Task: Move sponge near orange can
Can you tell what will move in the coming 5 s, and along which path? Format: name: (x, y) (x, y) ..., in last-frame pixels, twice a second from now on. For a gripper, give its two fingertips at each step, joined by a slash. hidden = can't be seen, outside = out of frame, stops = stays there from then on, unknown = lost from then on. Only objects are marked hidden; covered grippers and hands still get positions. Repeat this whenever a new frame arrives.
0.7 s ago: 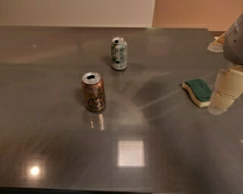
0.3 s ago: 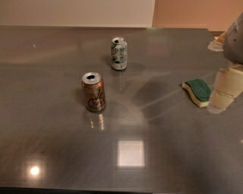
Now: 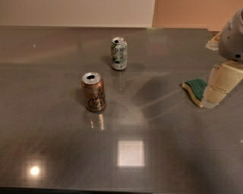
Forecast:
green and yellow sponge: (200, 93) (200, 93) (200, 93) (200, 93) (200, 93) (200, 93) (201, 92) (202, 91) (198, 91) (190, 93) (175, 96)
robot gripper: (207, 105)/(209, 46) (197, 100)/(209, 50) (192, 95)/(211, 55) (190, 94)/(213, 61) (189, 95)/(215, 68) (188, 99)/(215, 74) (192, 99)/(213, 82) (196, 99)/(209, 88) (194, 99)/(204, 88) (188, 102)/(196, 90) (177, 106)/(183, 92)

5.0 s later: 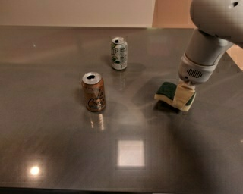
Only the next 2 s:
green and yellow sponge: (175, 96) (158, 100) (146, 103) (138, 105) (131, 106)
robot gripper: (177, 106)/(183, 92) (165, 111)/(166, 95) (156, 113)/(155, 97) (148, 114)/(146, 98) (142, 115)/(139, 99)

